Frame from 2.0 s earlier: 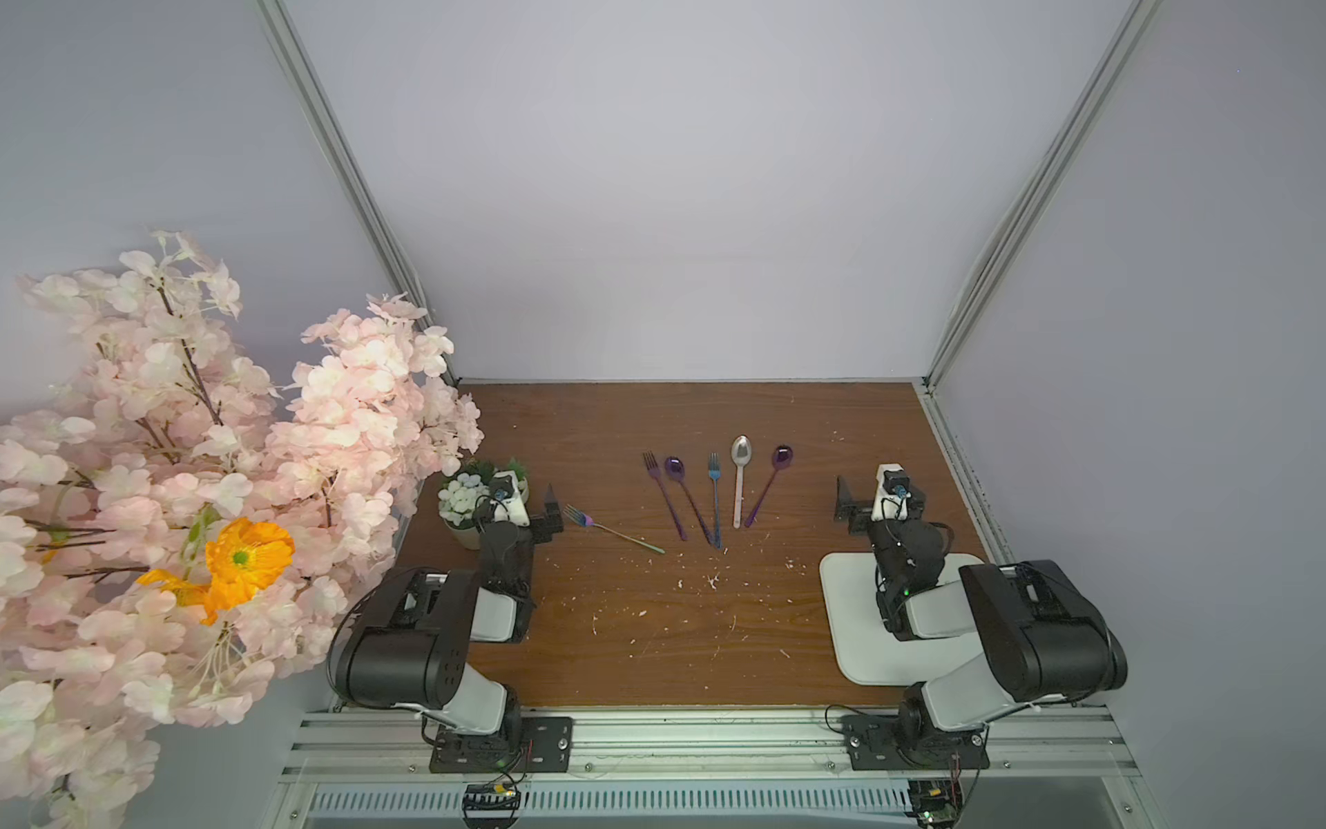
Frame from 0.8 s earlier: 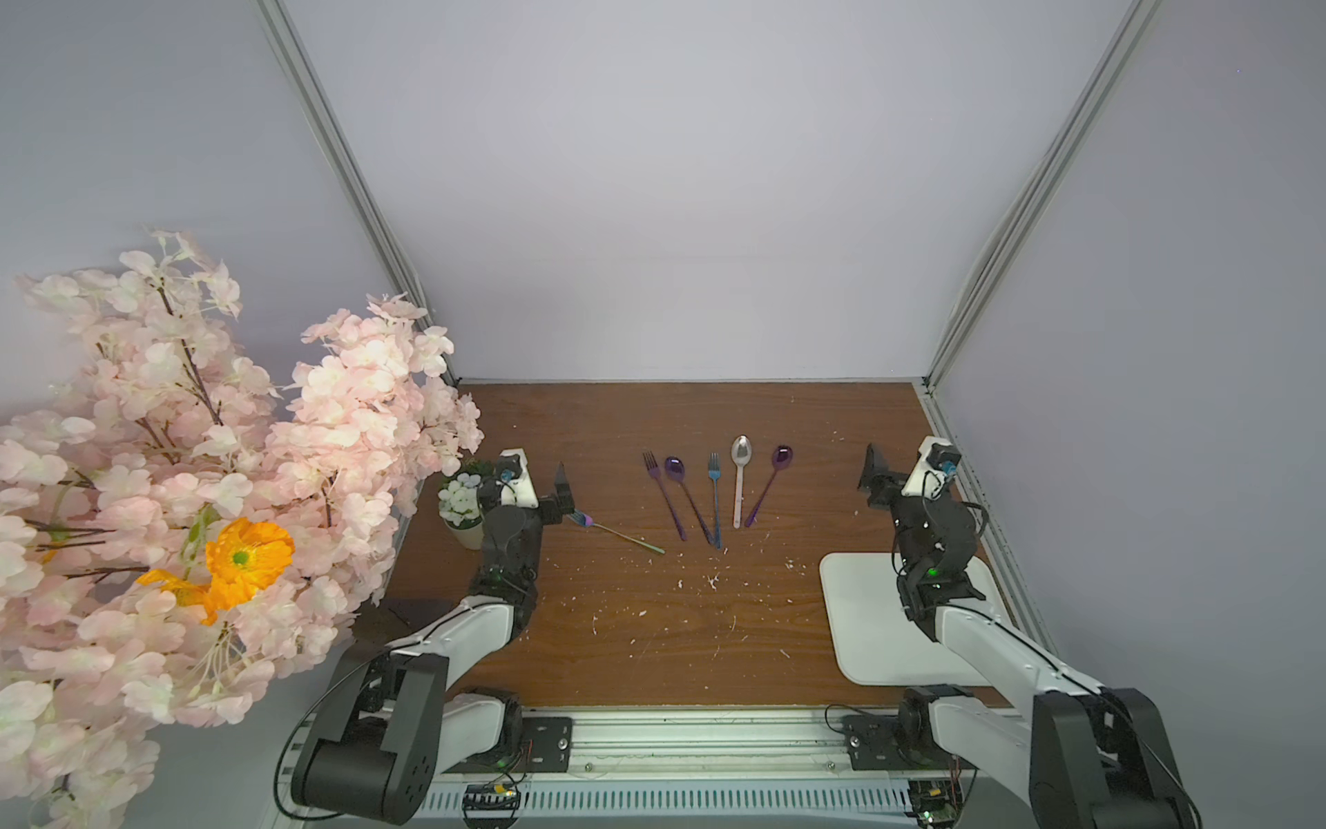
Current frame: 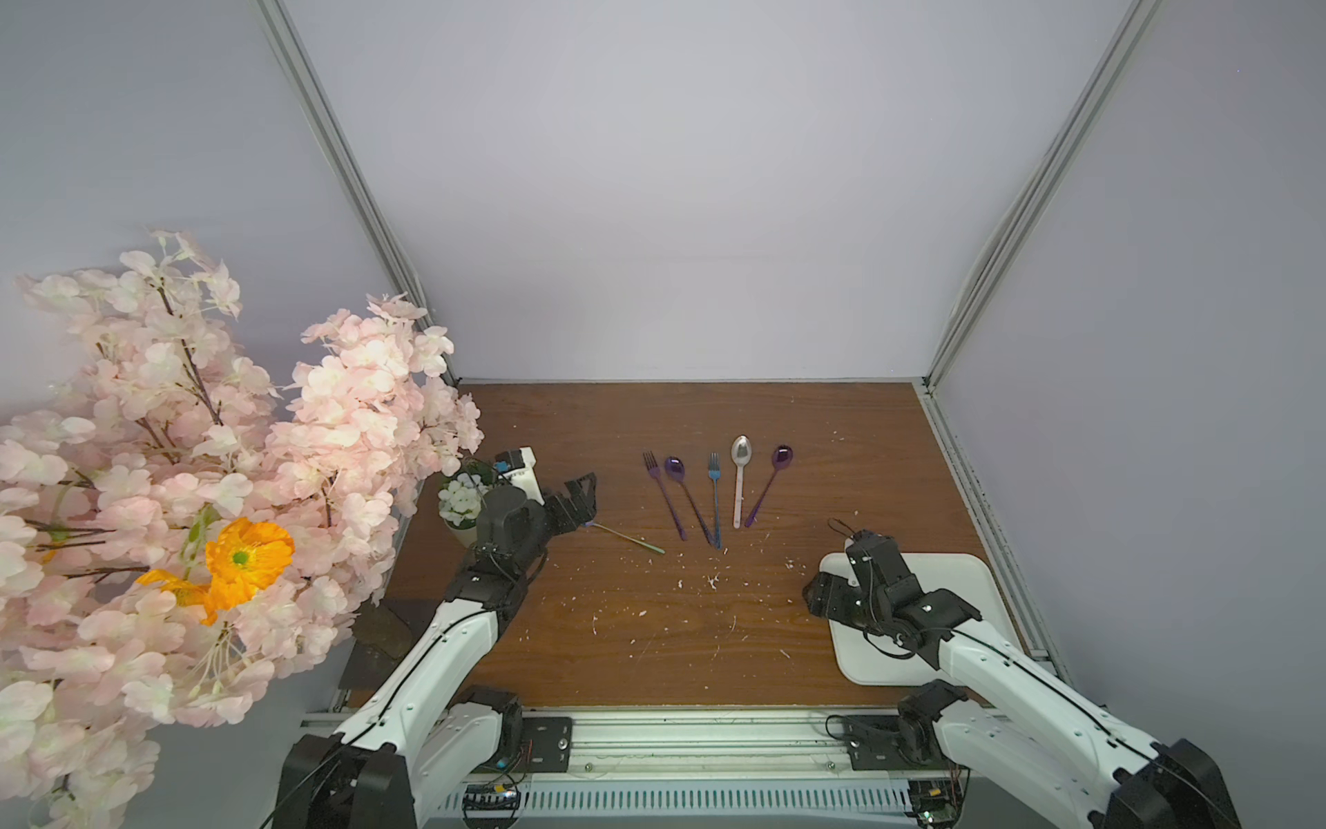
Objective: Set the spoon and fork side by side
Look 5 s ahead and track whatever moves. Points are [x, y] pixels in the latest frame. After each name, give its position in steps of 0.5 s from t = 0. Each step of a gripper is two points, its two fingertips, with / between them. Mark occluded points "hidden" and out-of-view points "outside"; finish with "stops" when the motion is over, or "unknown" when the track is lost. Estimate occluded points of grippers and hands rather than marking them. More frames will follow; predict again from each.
white tray: [916, 618] [876, 618] [779, 624] [779, 624] [779, 624] [756, 628] [733, 630] stops
robot's left gripper: [551, 489]/[592, 477] [535, 490]/[577, 475] [535, 492]/[577, 477] [545, 494]/[587, 479] [541, 489]/[584, 474] [546, 504]/[588, 489] [546, 503]/[586, 488] [611, 567]/[645, 553] [636, 610]/[668, 595] [647, 592]/[678, 577] [611, 577]/[650, 566]
robot's right gripper: [805, 592]/[842, 605] [755, 612]/[787, 620] [663, 631]/[693, 633] [798, 527]/[833, 541] [825, 566]/[861, 585] [802, 591]/[837, 610] [785, 590]/[817, 612] [784, 573]/[822, 587] [783, 583]/[819, 596] [780, 582]/[814, 595] [788, 537]/[830, 542]

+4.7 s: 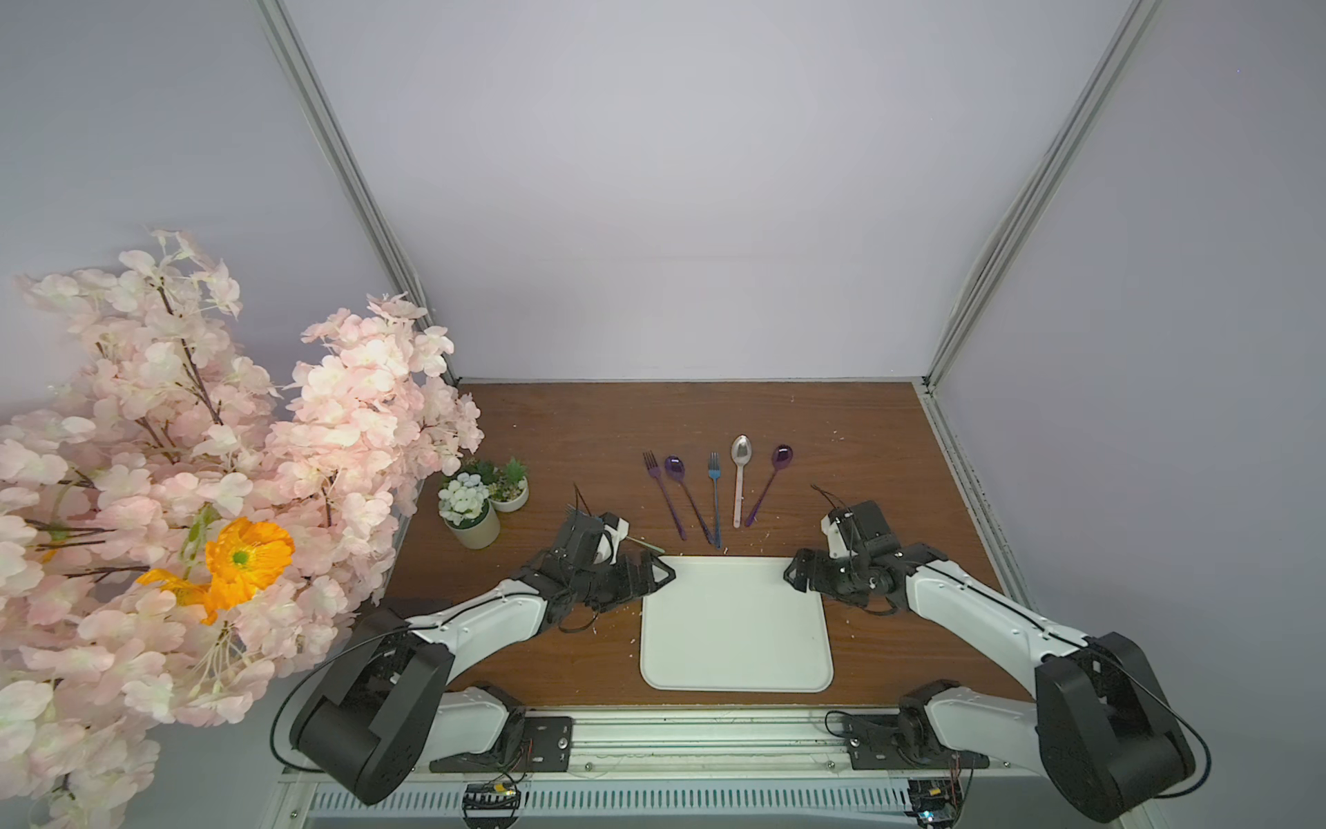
iridescent fork: [613, 533] [613, 533] [613, 533] [613, 533] [614, 533] [615, 528] [615, 497] [628, 460] [665, 494] [677, 606] [665, 622]
robot's left gripper: [640, 589]/[674, 576] [571, 532]/[615, 519] [514, 536]/[560, 511] [501, 538]/[546, 511] [497, 539]/[542, 512] [495, 540]/[540, 512] [496, 538]/[541, 510] [500, 534]/[545, 507] [518, 533]/[562, 508] [529, 534]/[572, 511] [533, 530]/[574, 509]
robot's right gripper: [786, 575]/[824, 588] [747, 517]/[787, 507] [636, 519]/[655, 499] [598, 534]/[610, 517] [601, 530]/[607, 521] [601, 524]/[601, 524] [604, 491]/[604, 491] [612, 436]/[612, 436] [664, 481]/[664, 481] [677, 598]/[677, 598] [662, 610]/[662, 610]

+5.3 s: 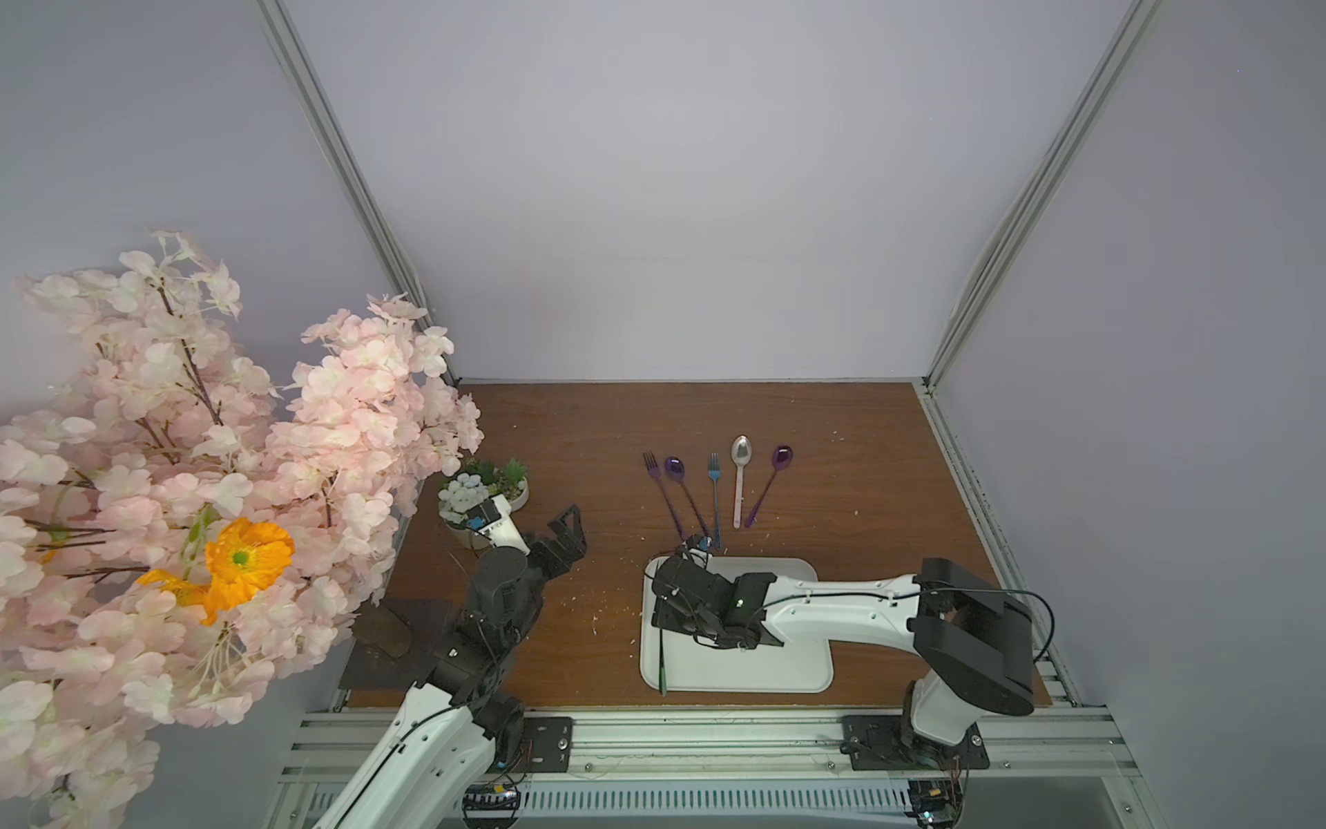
robot's right gripper: [661, 610]/[661, 610] [657, 603]/[657, 603] [658, 605]/[658, 605] [657, 602]/[657, 602] [659, 598]/[659, 598] [651, 594]/[665, 599] [678, 529]/[706, 534] [730, 466]/[753, 466] [733, 482]/[749, 482] [734, 475]/[743, 476] [744, 459]/[746, 459]

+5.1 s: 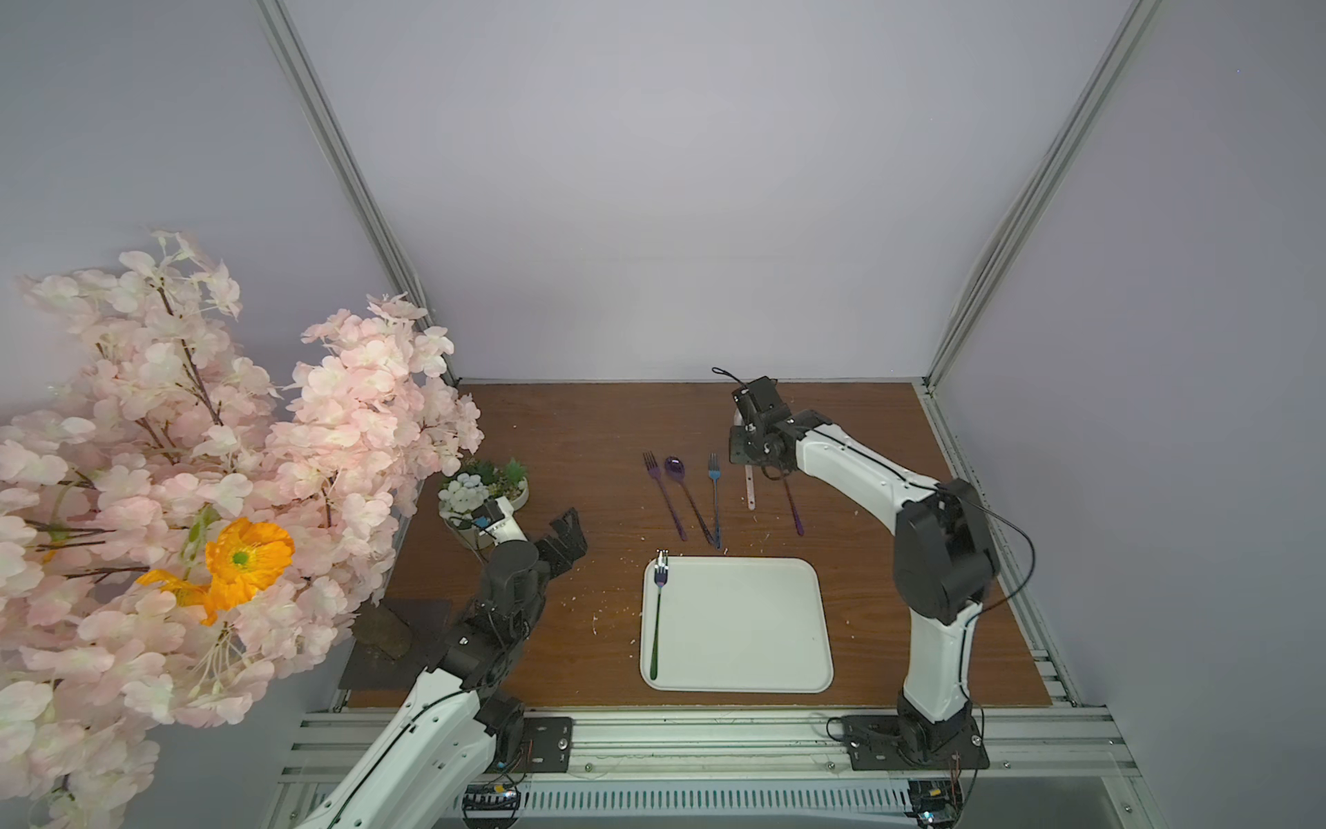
silver spoon with pink handle: [746, 460] [700, 603] [680, 616] stops
robot's right gripper: [743, 449]/[745, 449] [696, 591]/[698, 592] [675, 607]/[678, 607] [681, 604]/[683, 605] [679, 606]/[681, 606] [674, 604]/[684, 607] [669, 583]/[697, 585] [738, 478]/[767, 474] [710, 494]/[728, 492] [710, 488]/[720, 487] [715, 478]/[715, 478]

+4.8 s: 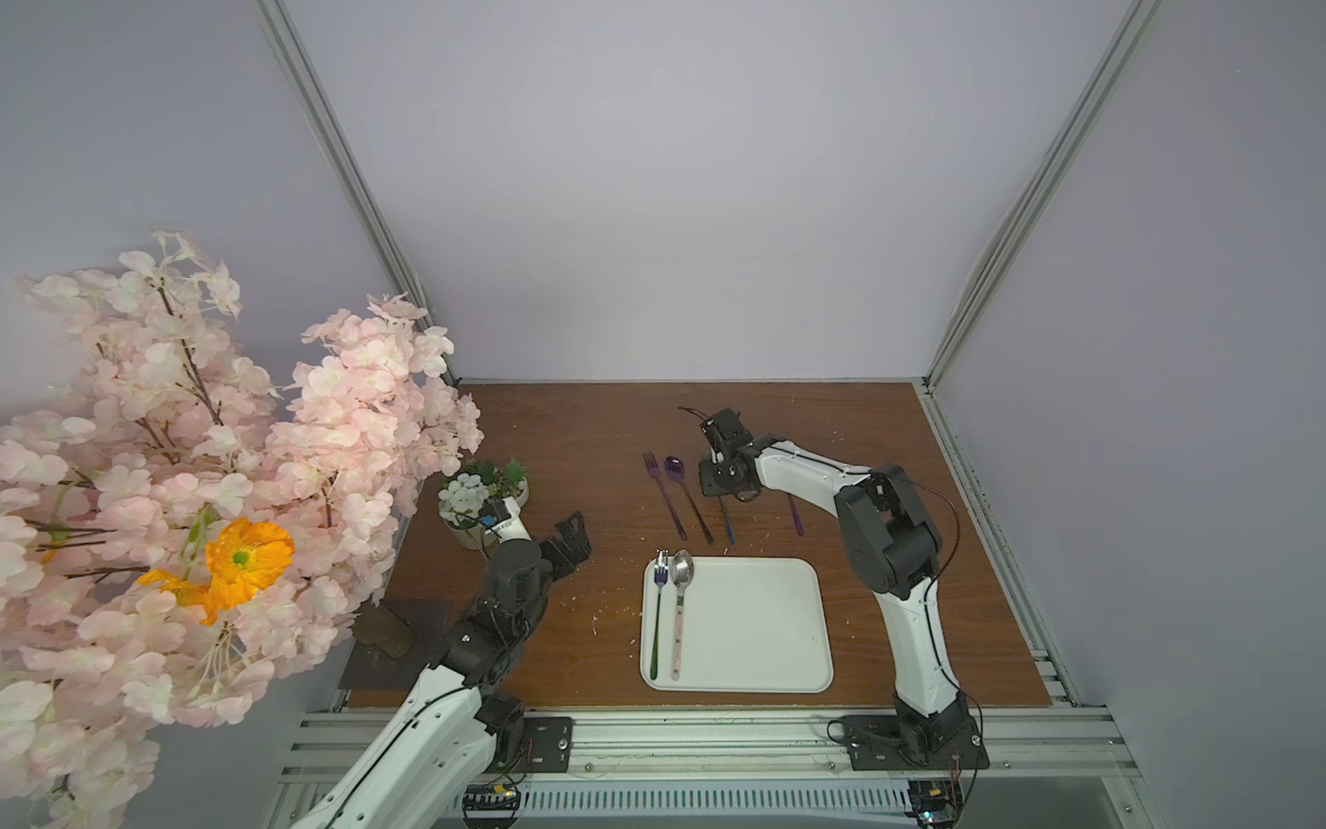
blue fork: [721, 497] [723, 470] [725, 552] [727, 612] stops
robot's right gripper: [714, 482]/[715, 482] [717, 455]/[717, 455] [724, 537]/[724, 537] [723, 594]/[723, 594] [723, 596]/[723, 596] [724, 598]/[724, 598] [720, 597]/[727, 599] [715, 565]/[740, 569] [771, 472]/[796, 472] [774, 481]/[791, 479] [780, 472]/[782, 472]

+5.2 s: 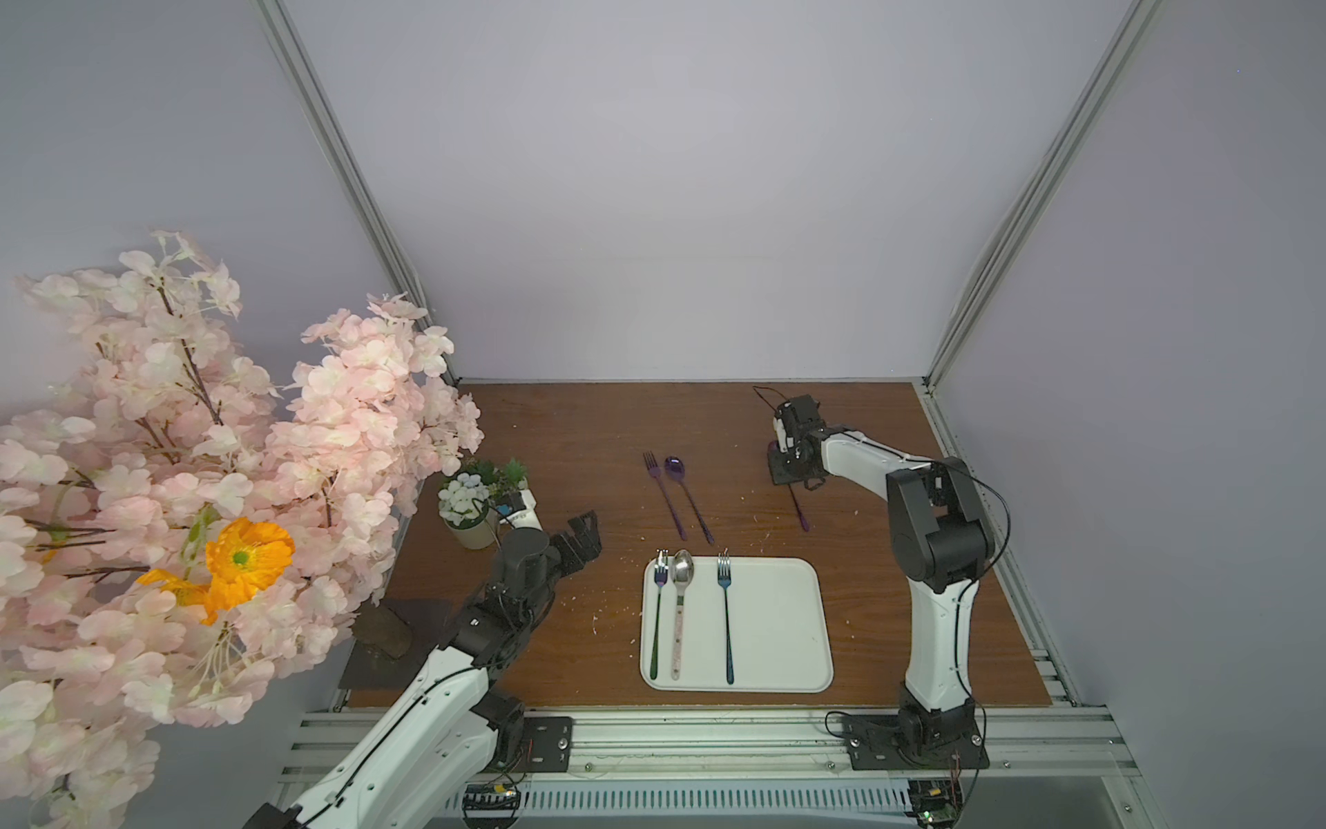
purple spoon: [789, 481] [793, 464] [789, 491] [784, 517] [781, 533] [780, 532] [779, 530] [776, 522] [771, 516] [759, 590] [752, 613]
robot's right gripper: [784, 470]/[784, 470] [787, 447]/[787, 447] [775, 515]/[775, 515] [786, 526]/[808, 528] [766, 529]/[785, 535] [770, 527]/[787, 534] [772, 528]/[782, 531] [774, 519]/[775, 519] [771, 504]/[771, 504] [760, 605]/[760, 605] [749, 611]/[749, 611]

